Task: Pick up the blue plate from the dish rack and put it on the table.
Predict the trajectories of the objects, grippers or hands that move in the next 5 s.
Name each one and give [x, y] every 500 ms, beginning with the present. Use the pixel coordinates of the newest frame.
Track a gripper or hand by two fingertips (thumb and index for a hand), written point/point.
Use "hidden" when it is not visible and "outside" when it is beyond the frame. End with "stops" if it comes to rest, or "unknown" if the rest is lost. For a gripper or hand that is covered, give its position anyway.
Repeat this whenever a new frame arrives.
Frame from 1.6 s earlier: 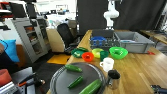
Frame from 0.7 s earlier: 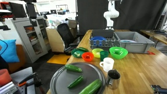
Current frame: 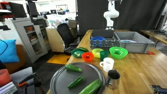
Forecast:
human hand: outside outside outside outside outside [11, 32]/[11, 34] outside outside outside [9, 31]/[10, 32] [12, 34]/[14, 36]
gripper: [37, 24]/[34, 22] [50, 16]/[45, 17] [63, 17]/[56, 18] [63, 16]/[56, 17] [73, 9]/[66, 12] [85, 13]/[78, 16] [87, 18]/[80, 19] [88, 17]/[80, 19] [90, 17]/[83, 19] [93, 23]/[87, 24] [95, 29]/[89, 29]

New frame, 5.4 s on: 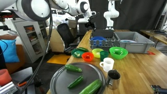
human hand: [14, 35]/[17, 37] outside outside outside [9, 33]/[11, 34] [11, 35]/[15, 36] [13, 37]/[17, 38] [13, 41]/[17, 41] [12, 42]/[16, 43] [12, 43]/[16, 44] [11, 41]/[15, 42]
gripper: [95, 31]/[89, 31] [95, 31]/[89, 31] [95, 31]/[89, 31] [96, 32]/[90, 31] [97, 34]/[92, 33] [97, 36]/[92, 35] [97, 37]/[92, 37] [97, 39]/[92, 38] [97, 39]/[93, 39] [94, 40]/[93, 39] [93, 39]/[93, 39]

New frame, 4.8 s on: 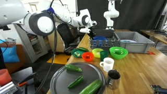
blue plate: [100, 42] [100, 42] [101, 40] [102, 34] [101, 28] [96, 24] [89, 25] [84, 30] [83, 37] [83, 42] [83, 44]
human hand: [12, 43]/[16, 44] [10, 39]/[14, 40] [8, 35]/[12, 36] outside outside outside outside outside outside outside outside
gripper: [93, 40]/[93, 39] [94, 39]/[94, 39] [95, 37]/[95, 37] [96, 32]/[96, 32] [95, 26]/[95, 26] [91, 21]/[90, 21] [83, 22]/[83, 22] [79, 29]/[78, 29] [78, 35]/[78, 35] [78, 40]/[78, 40] [79, 41]/[78, 41]

